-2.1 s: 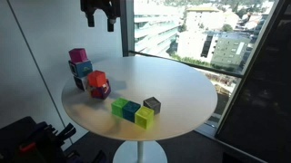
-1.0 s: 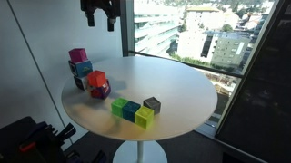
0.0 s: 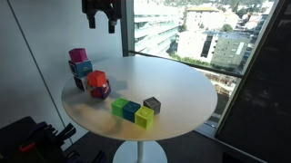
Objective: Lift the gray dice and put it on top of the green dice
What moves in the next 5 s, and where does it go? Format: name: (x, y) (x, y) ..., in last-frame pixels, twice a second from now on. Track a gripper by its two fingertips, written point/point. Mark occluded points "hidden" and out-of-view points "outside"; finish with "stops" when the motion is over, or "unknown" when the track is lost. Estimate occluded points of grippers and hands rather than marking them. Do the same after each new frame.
gripper: (111, 34)/(93, 29) (118, 36)/(101, 32) (129, 42)/(112, 39) (138, 46)/(122, 42) (139, 46)/(123, 42) (139, 48)/(123, 44) (141, 57)/(125, 52) (146, 67)/(131, 60) (147, 77)/(133, 70) (147, 89)/(135, 80) (151, 96)/(138, 86)

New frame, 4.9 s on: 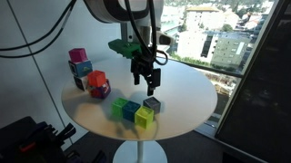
gripper: (149, 95)/(137, 85) (151, 96)/(139, 86) (151, 96)/(139, 86) (152, 99)/(140, 89) (155, 103)/(143, 93) (157, 106)/(145, 95) (159, 107)/(147, 96) (159, 109)/(147, 98) (159, 110)/(147, 99) (157, 108)/(150, 102) (158, 104)/(152, 99)

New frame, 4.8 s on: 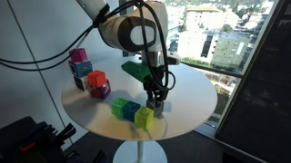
gray dice: (155, 107) (155, 100) (149, 89) (143, 79) (134, 75) (130, 75) (128, 75) (128, 76) (125, 78) (123, 81) (121, 85)
gripper: (158, 106)/(151, 101) (158, 100)/(151, 94) (154, 87)/(147, 83) (147, 77)/(138, 74) (138, 73)/(129, 70) (135, 73)/(125, 70) (133, 72)/(123, 70) (133, 73)/(123, 71) (132, 75)/(121, 72) (126, 79)/(116, 76) (125, 83)/(115, 81)

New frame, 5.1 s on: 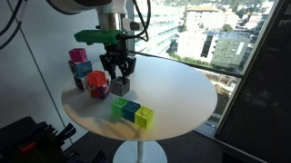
gray dice: (120, 86) (119, 90) (120, 91) (120, 93) (120, 95) stops
gripper: (125, 84)/(115, 82) (123, 88)/(113, 86) (124, 90)/(114, 88) (125, 92)/(115, 90) (124, 93)/(114, 91) (125, 94)/(114, 91) (124, 95)/(114, 92) (123, 96)/(113, 93) (125, 94)/(115, 92) (128, 93)/(112, 90) (128, 93)/(111, 89)

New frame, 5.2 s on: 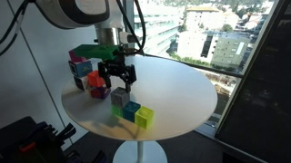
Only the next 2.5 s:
gripper: (128, 93)/(110, 88) (128, 88)/(109, 83) (123, 78)/(104, 74) (111, 68)/(93, 63) (106, 57)/(87, 53) (104, 46)/(87, 43)

